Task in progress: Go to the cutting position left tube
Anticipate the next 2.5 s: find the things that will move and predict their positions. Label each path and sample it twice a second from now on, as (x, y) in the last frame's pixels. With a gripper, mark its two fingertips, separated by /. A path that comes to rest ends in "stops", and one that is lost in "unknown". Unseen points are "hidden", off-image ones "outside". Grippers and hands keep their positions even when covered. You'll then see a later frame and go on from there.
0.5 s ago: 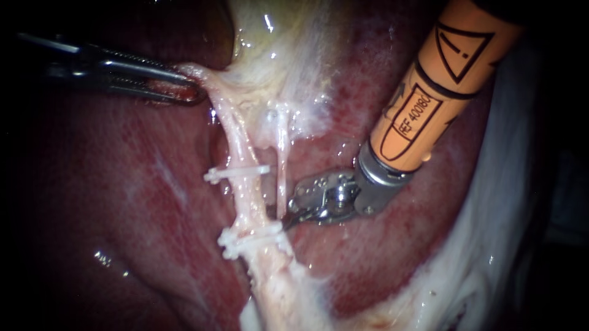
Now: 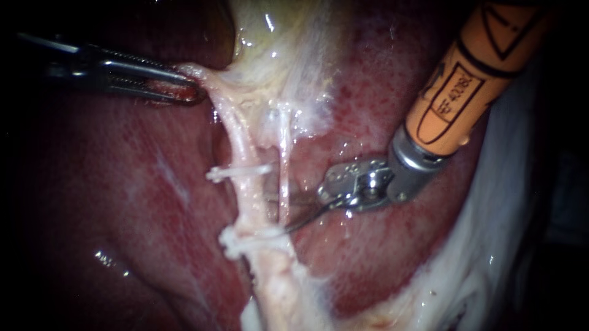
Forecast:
right gripper: (265, 196)/(272, 235) (295, 186)/(299, 226) (283, 189)/(285, 232) (269, 193)/(267, 232) (249, 196)/(249, 234) (206, 198)/(209, 235)

